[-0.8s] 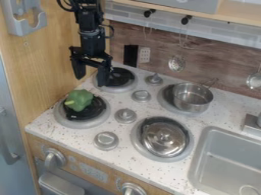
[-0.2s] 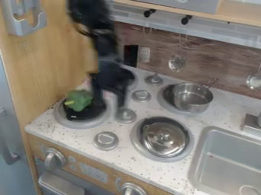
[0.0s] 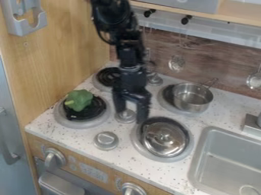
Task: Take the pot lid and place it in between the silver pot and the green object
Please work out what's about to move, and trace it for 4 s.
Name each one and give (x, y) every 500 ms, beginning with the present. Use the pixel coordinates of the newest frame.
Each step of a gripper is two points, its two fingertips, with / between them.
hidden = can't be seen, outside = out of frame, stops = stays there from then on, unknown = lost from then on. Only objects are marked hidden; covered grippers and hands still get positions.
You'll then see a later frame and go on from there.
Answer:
silver pot lid: (164, 139) (164, 139) (164, 139) (166, 140) (170, 140) (151, 106) (139, 88) (135, 93) (133, 97)
black robot gripper: (120, 114)/(141, 123) (140, 122)/(161, 134) (156, 134)/(176, 147) (161, 138)/(168, 145) (166, 140)/(171, 145) (147, 104)/(153, 107) (133, 81)/(142, 84) (125, 78)/(140, 83) (120, 76)/(139, 82)

